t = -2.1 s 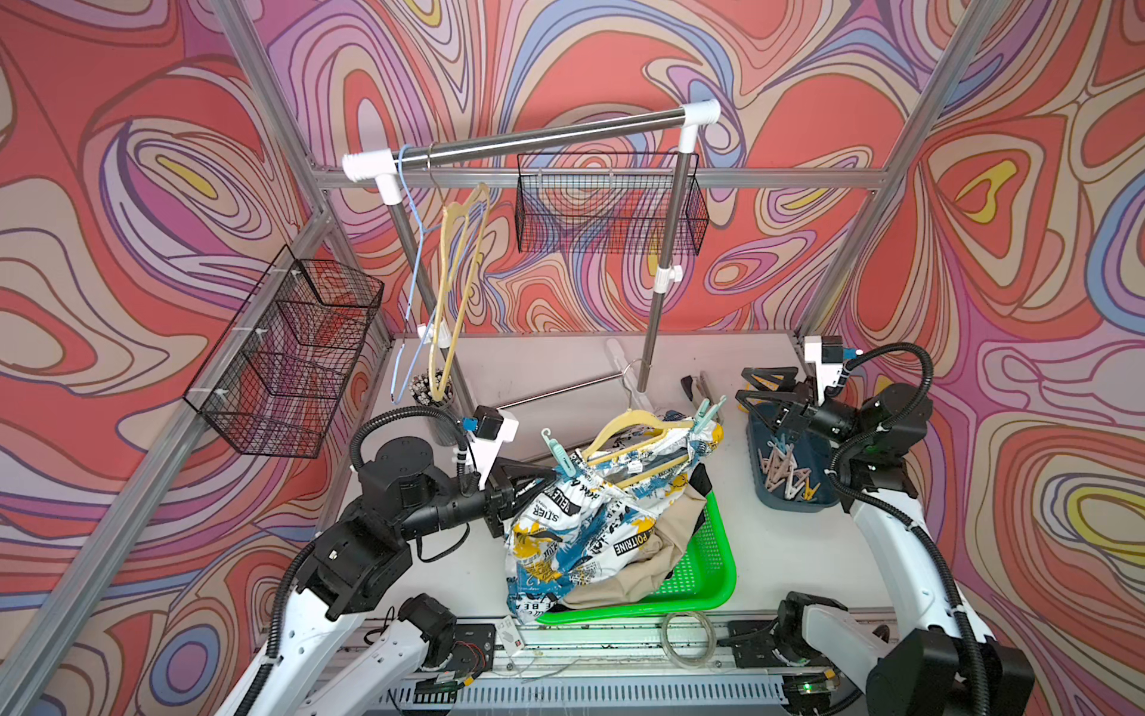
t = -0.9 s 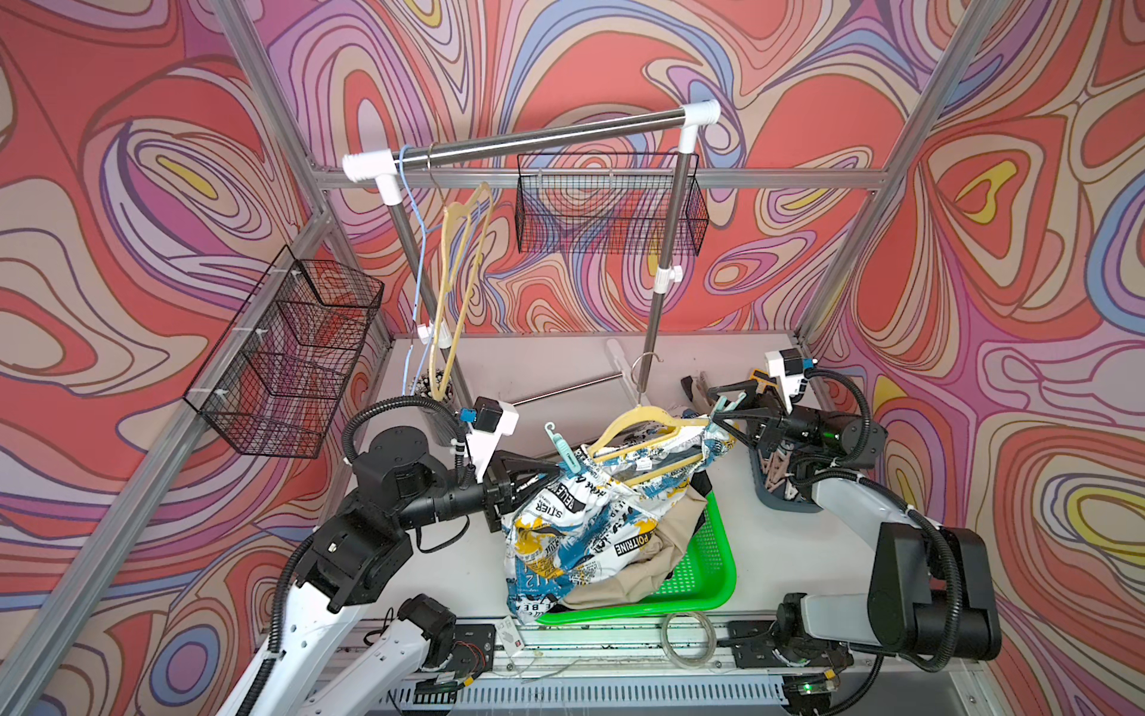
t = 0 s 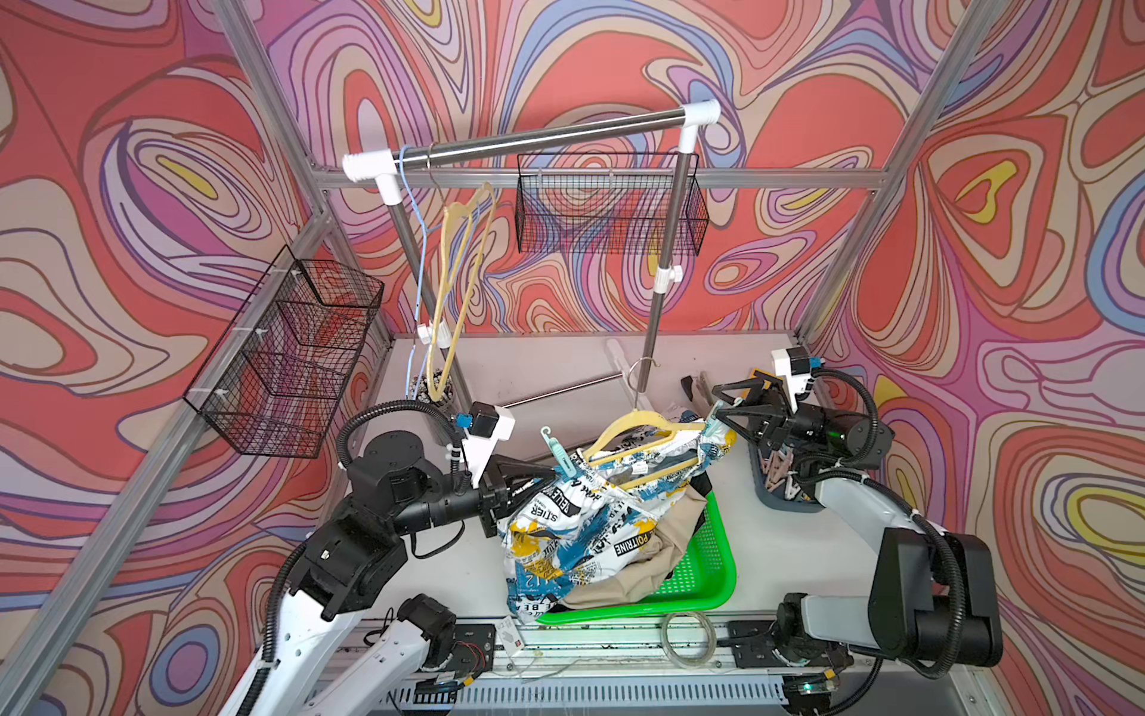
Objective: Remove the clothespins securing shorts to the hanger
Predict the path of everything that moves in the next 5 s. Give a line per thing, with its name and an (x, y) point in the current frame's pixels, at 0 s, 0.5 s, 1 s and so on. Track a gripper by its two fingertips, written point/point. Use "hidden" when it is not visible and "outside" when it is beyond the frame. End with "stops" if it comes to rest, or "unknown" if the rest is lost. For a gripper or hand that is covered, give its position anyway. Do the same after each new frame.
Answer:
teal clothespin: (714, 417) (712, 409) (717, 408) (717, 409) (714, 409) (714, 410) (712, 401) (714, 399) (713, 397) (712, 393) (718, 379)
teal clothespin: (558, 451) (553, 448) (555, 449) (556, 449) (551, 447) (548, 441) (539, 435) stops
yellow hanger: (633, 440) (629, 436) (631, 436) (632, 437) (627, 434) (625, 430) (619, 422) stops
robot's left gripper: (552, 471)/(552, 473) (547, 467)/(548, 468) (550, 470)/(551, 471) (549, 468)/(550, 470) (546, 469)/(547, 470) (540, 458)/(540, 460) (532, 455)/(532, 456) stops
robot's right gripper: (717, 411)/(713, 391) (718, 413)/(714, 392) (712, 415)/(708, 395) (710, 408)/(709, 400) (710, 412)/(707, 395) (714, 412)/(710, 392) (716, 408)/(712, 386) (712, 405)/(709, 391) (711, 400)/(710, 393) (711, 396)/(710, 390) (717, 376)/(716, 371)

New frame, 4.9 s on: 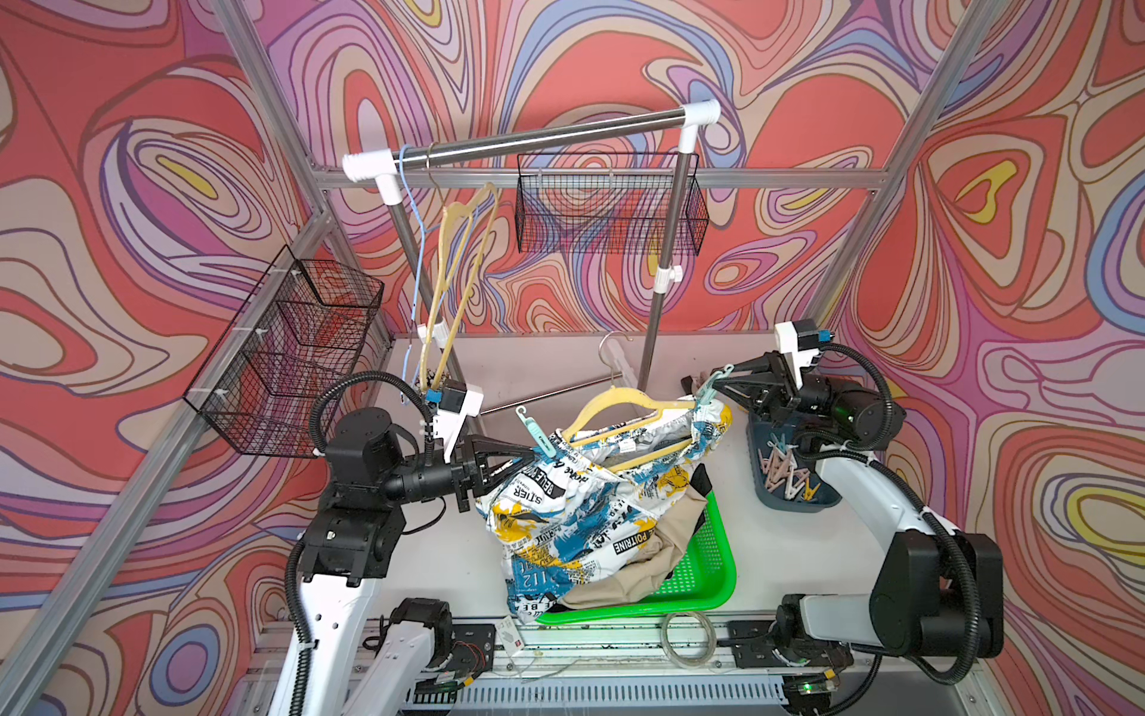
teal clothespin: (712, 385) (742, 358) (765, 343) (776, 427) (777, 451) stops
robot's right gripper: (714, 381)/(713, 375) (744, 350)/(744, 346) (770, 316)/(773, 316) (775, 424)/(779, 426) (784, 454)/(795, 460) (793, 424)/(824, 441) (702, 370)/(718, 362) (657, 401)/(658, 380) (648, 417)/(645, 399) (633, 417)/(631, 410) (635, 417)/(635, 417)

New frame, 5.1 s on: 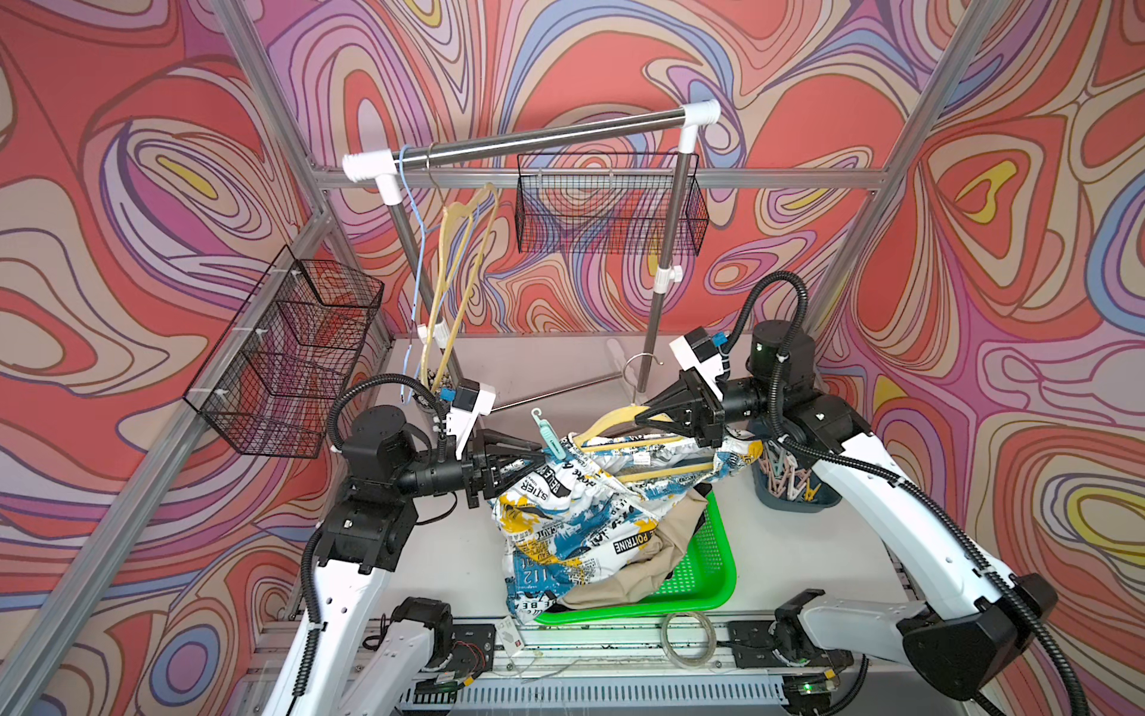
teal clothespin: (547, 433) (546, 426) (546, 424) (546, 422) (546, 428) (546, 428) (538, 419) (531, 410) (542, 406) (565, 404) (587, 403)
yellow hanger: (633, 431) (633, 428) (633, 428) (633, 428) (633, 430) (633, 430) (627, 445) (620, 461) stops
robot's left gripper: (541, 450)/(544, 459) (533, 428)/(542, 451) (542, 409)/(549, 428) (547, 412)/(552, 426) (553, 414)/(555, 421) (552, 412)/(553, 415) (533, 385)/(535, 391) (525, 388)/(527, 394) (536, 383)/(538, 388) (578, 391)/(579, 396) (616, 392)/(617, 396)
robot's right gripper: (635, 417)/(635, 417) (633, 415)/(633, 415) (633, 415)/(633, 414) (633, 413)/(633, 413) (633, 415)/(633, 415) (633, 416)/(633, 416) (624, 419)/(624, 418) (614, 460)/(615, 460) (643, 438)/(660, 426) (655, 413)/(663, 390) (623, 421)/(620, 396)

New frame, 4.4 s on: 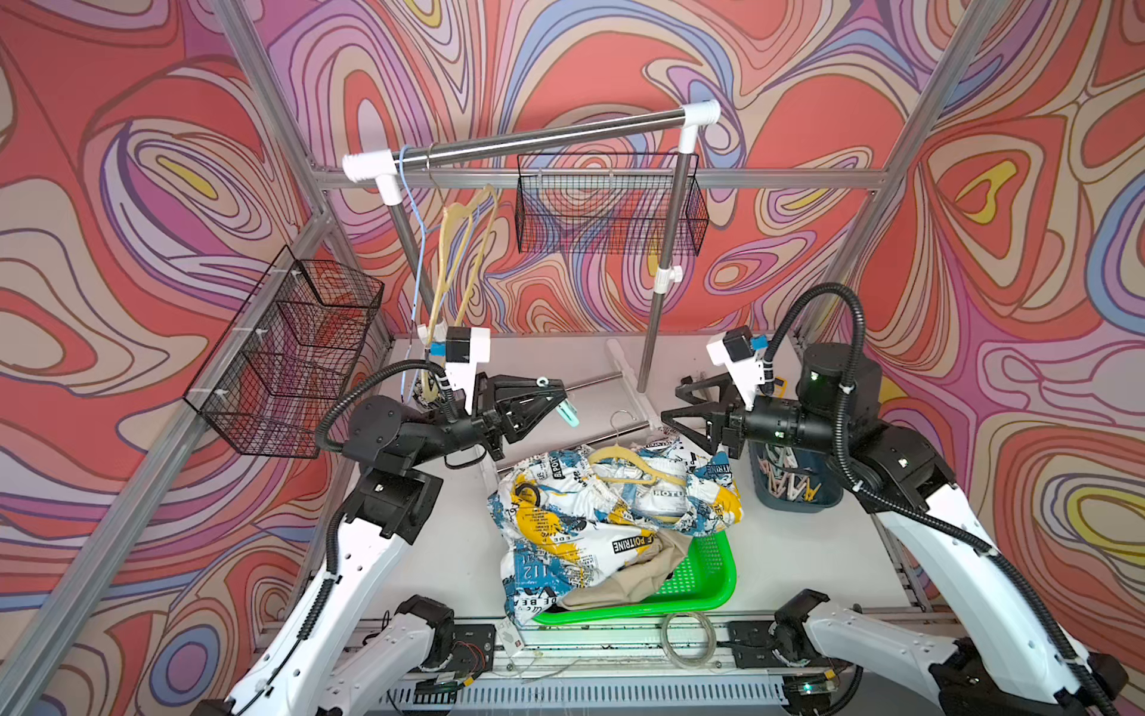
teal clothespin: (560, 405) (583, 403) (605, 402) (619, 401) (619, 401) (616, 397) (614, 393) (617, 394) (630, 393) (669, 380) hidden
robot's left gripper: (563, 387)/(564, 391) (612, 392)/(613, 396) (625, 392)/(625, 395) (626, 390)/(627, 394) (626, 392)/(626, 396) (624, 393)/(625, 403) (622, 392)/(624, 409) (617, 392)/(620, 412) (605, 389)/(611, 412) (566, 401)/(576, 431) (570, 414)/(580, 440)
robot's right gripper: (661, 415)/(674, 394) (624, 418)/(622, 395) (621, 430)/(616, 405) (615, 424)/(614, 415) (615, 424)/(615, 417) (615, 424)/(614, 418) (614, 422)/(613, 417) (618, 422)/(618, 416) (627, 419)/(628, 413) (654, 403)/(657, 399) (745, 403)/(751, 405)

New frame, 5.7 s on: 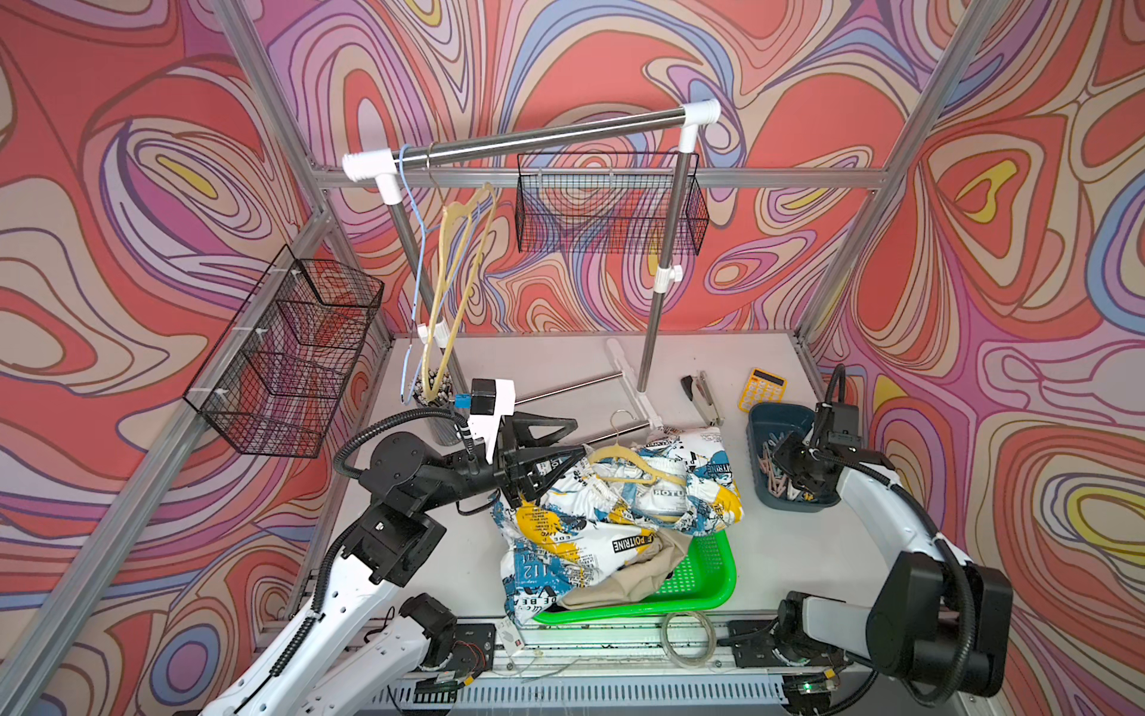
robot's left gripper: (576, 424)/(583, 449) (576, 425)/(583, 450) (585, 423)/(593, 444) (589, 416)/(601, 433) (588, 415)/(599, 432) (585, 416)/(597, 434) (585, 415)/(596, 433) (584, 417)/(596, 436) (595, 430)/(604, 451) (613, 437)/(617, 452) (614, 455)/(615, 460)
robot's right gripper: (777, 458)/(783, 462) (769, 455)/(790, 473) (771, 409)/(793, 427) (638, 435)/(652, 430) (621, 448)/(634, 443) (616, 457)/(624, 452) (616, 465)/(620, 462) (609, 477)/(609, 476) (619, 457)/(619, 456) (627, 466)/(627, 465) (626, 471)/(626, 471)

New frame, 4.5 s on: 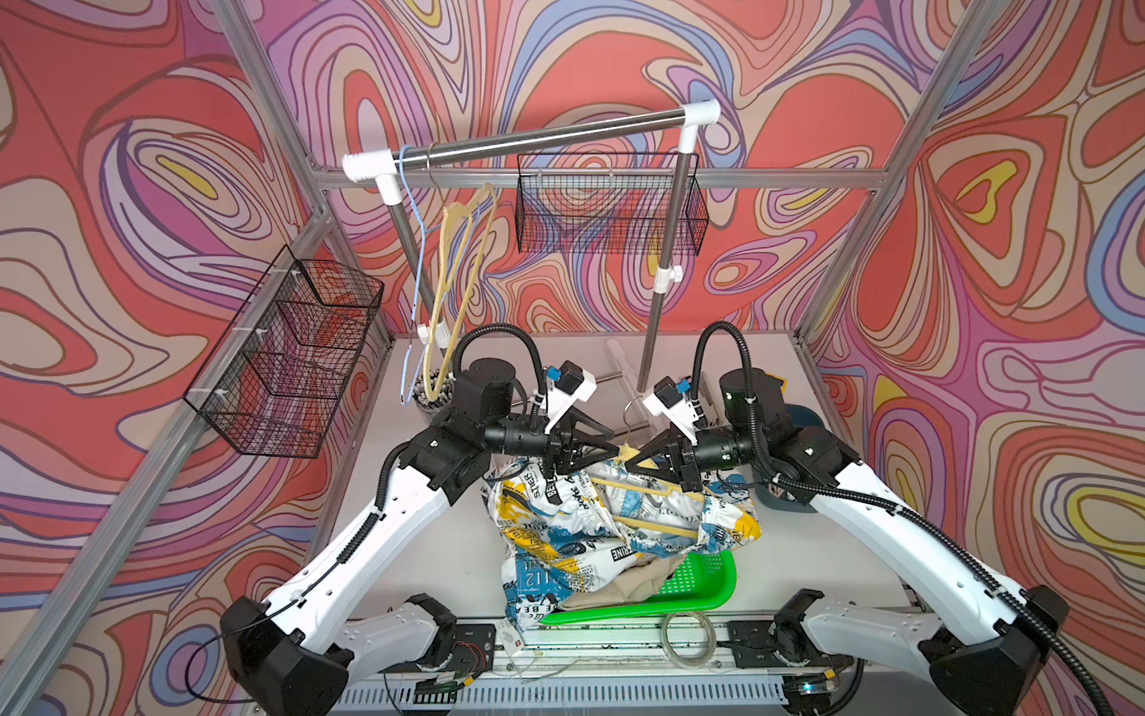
yellow hanger: (624, 476) (624, 479) (623, 482) (622, 475) (620, 453) (619, 441) (618, 437) (617, 432) (614, 434) (615, 424) (614, 419)
blue, white and yellow printed shorts: (603, 528) (602, 530) (602, 532) (599, 527) (594, 513) (593, 505) stops
robot's left gripper: (613, 437)/(617, 452) (614, 455)/(615, 460) (620, 470)/(620, 471) (615, 458)/(616, 461) (604, 425)/(605, 427) (598, 418)/(600, 420) (596, 418)/(597, 419) (593, 419)/(594, 421) (583, 434)/(585, 436) (583, 416)/(585, 418) (588, 406)/(590, 408)
robot's right gripper: (627, 466)/(627, 465) (626, 471)/(626, 471) (624, 476)/(624, 475) (642, 458)/(658, 437) (676, 416)/(712, 405) (664, 422)/(696, 412) (663, 418)/(681, 413) (691, 399)/(693, 399) (711, 388)/(712, 388) (698, 402)/(698, 402) (714, 402)/(714, 402)

